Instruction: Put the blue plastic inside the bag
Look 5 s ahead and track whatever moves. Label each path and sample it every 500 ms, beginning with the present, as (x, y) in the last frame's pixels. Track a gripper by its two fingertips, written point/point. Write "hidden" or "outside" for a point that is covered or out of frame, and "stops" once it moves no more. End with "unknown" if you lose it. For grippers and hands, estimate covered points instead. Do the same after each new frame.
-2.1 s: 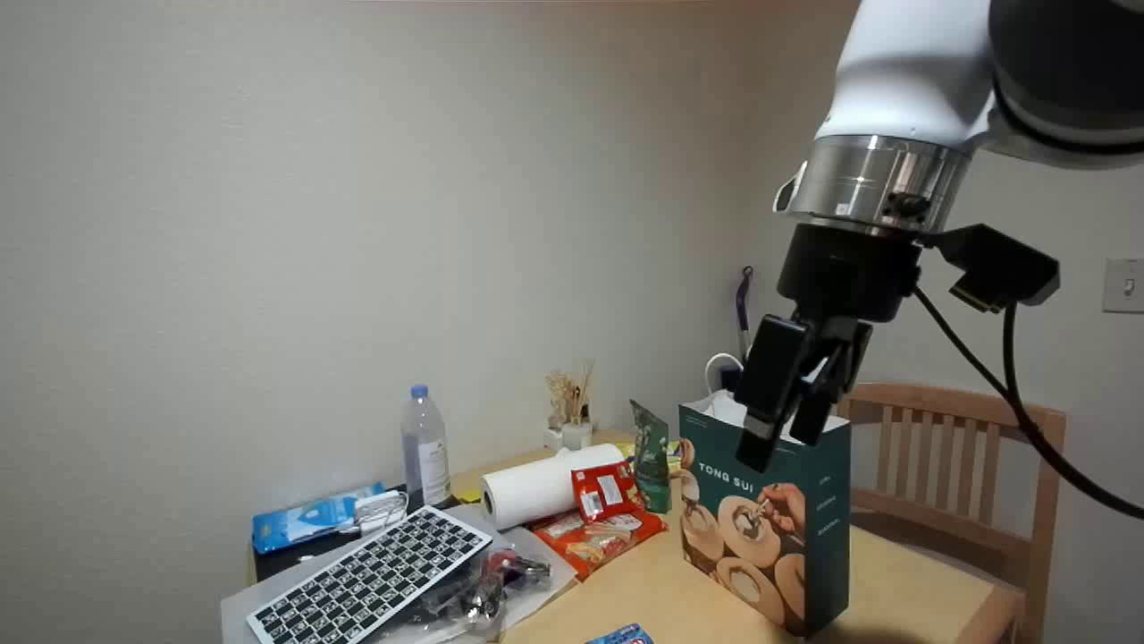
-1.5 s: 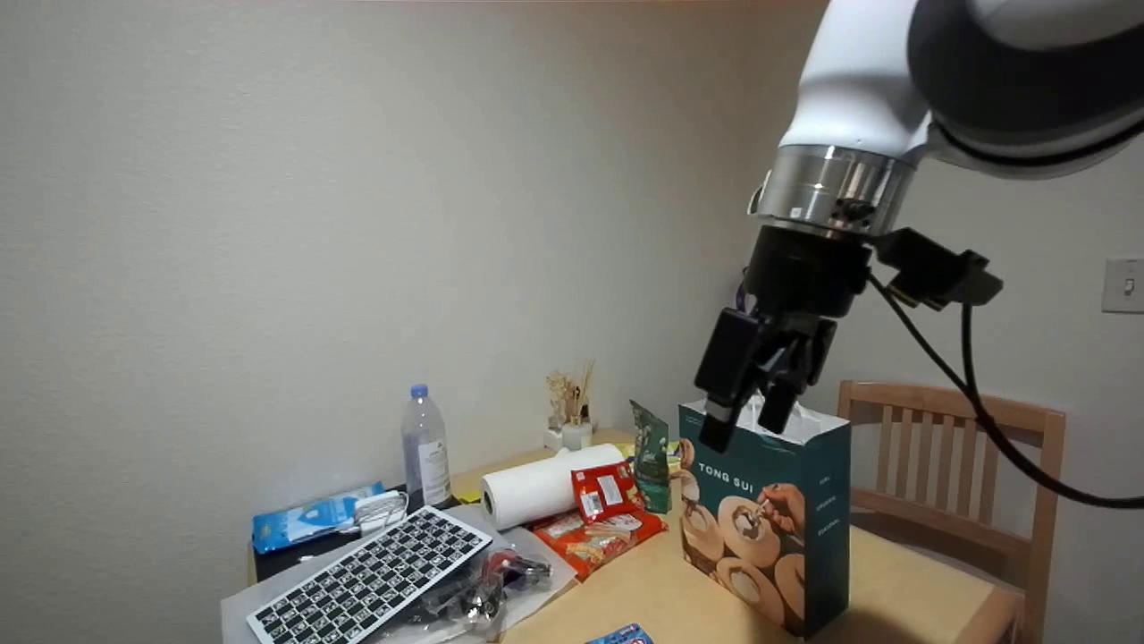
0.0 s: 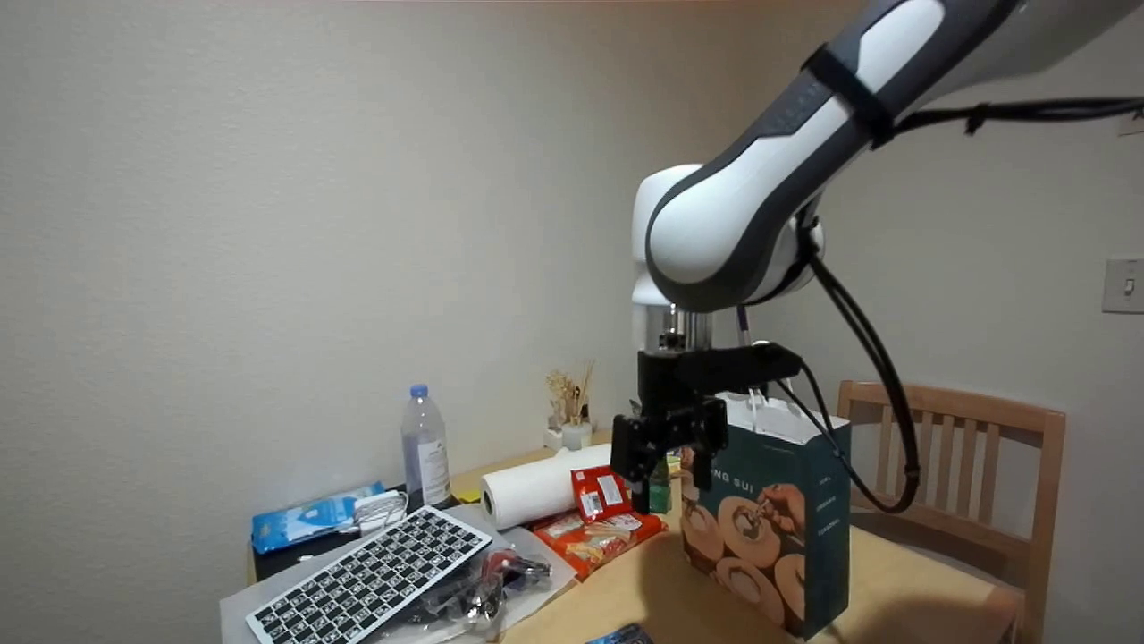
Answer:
gripper: (701, 487)/(644, 508) (702, 524)/(647, 551) (698, 536)/(643, 566) (691, 565)/(643, 604) (679, 578)/(625, 614) (656, 639)/outside (659, 620)/outside (647, 599)/(589, 625) (649, 611)/(590, 640) (636, 625)/outside (620, 636)/(605, 642)

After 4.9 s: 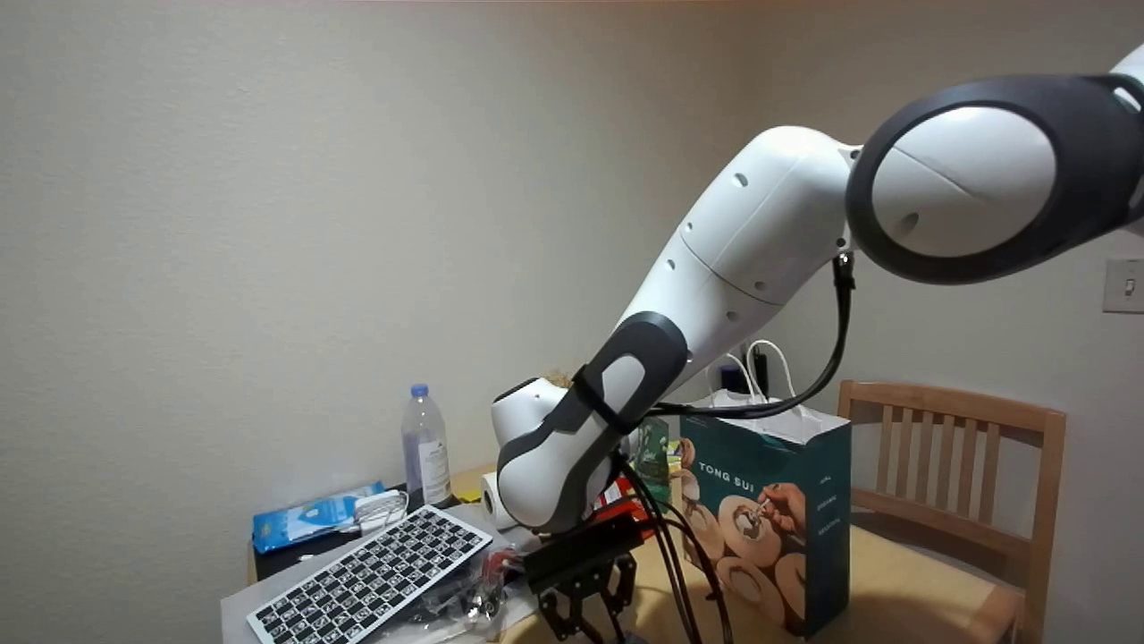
gripper: (621, 636)/outside (610, 627)/(607, 629) outside outside outside outside outside outside outside outside outside

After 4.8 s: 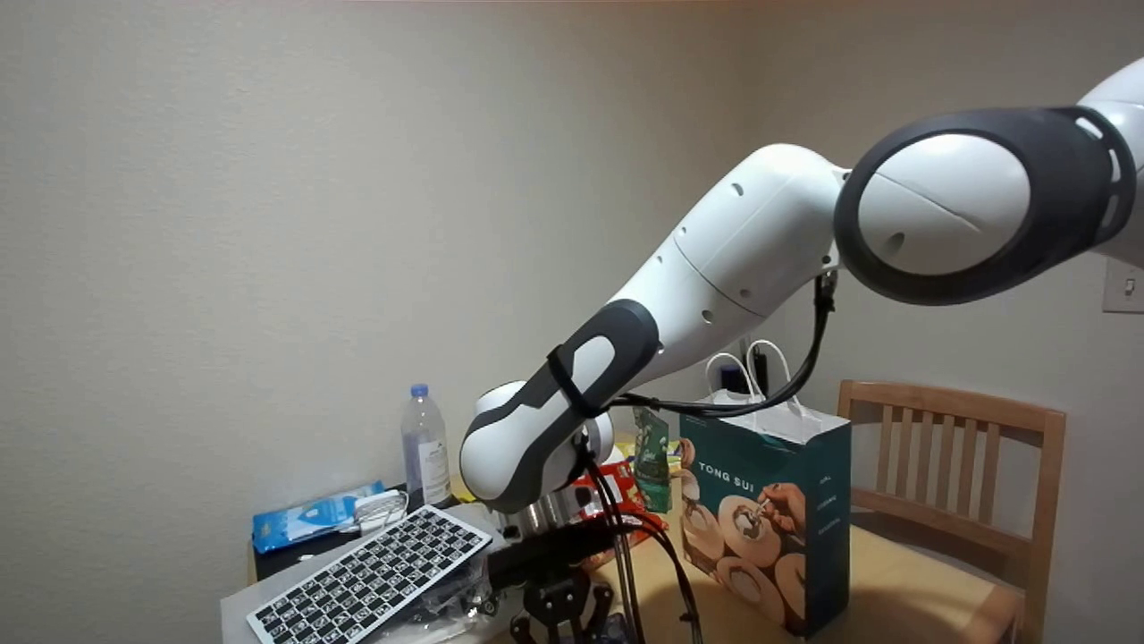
blue plastic snack packet: (615, 635) hidden hidden hidden hidden hidden hidden hidden hidden (520, 600) (514, 565)
gripper: outside outside outside outside (529, 638)/outside outside outside (515, 642)/(508, 642) (508, 629)/(506, 630) (527, 561)/(525, 561) (525, 534)/(524, 534)

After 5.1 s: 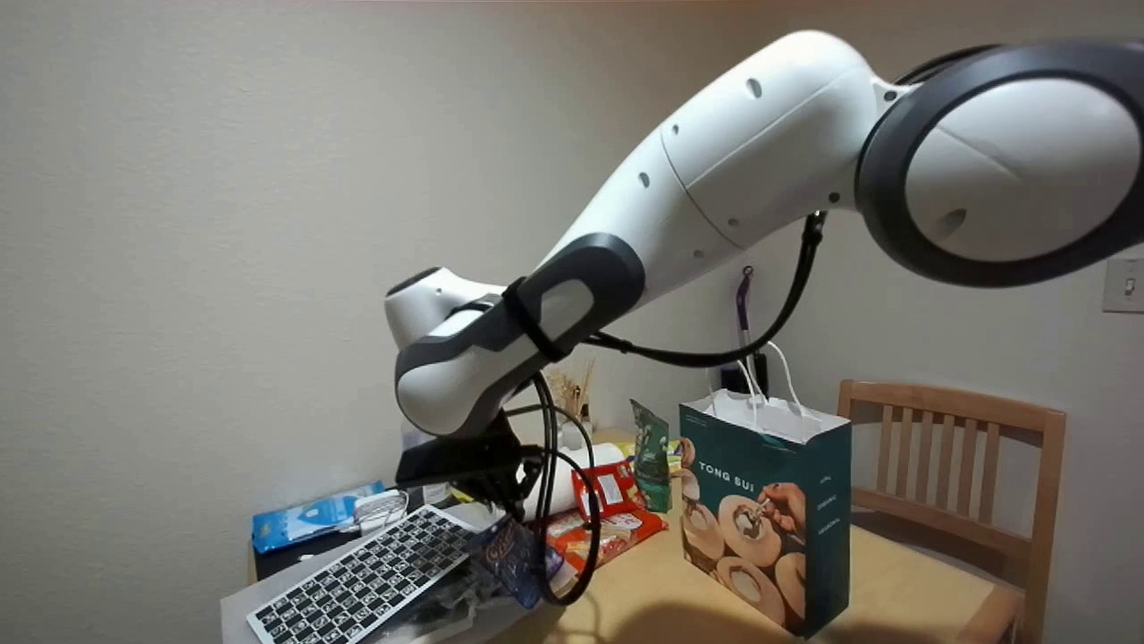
blue plastic snack packet: (513, 560) (535, 500) (556, 441) (591, 383) (660, 358) (676, 346) (712, 326) (748, 305) hidden hidden hidden
gripper: (522, 519)/(520, 519) (539, 409)/(537, 409) (546, 409)/(544, 409) (598, 335)/(597, 335) (671, 311)/(670, 311) (684, 296)/(683, 296) (738, 256)/(736, 255) (765, 262)/(765, 262) (768, 270)/(765, 268) (767, 284)/(744, 271) (761, 288)/(724, 266)

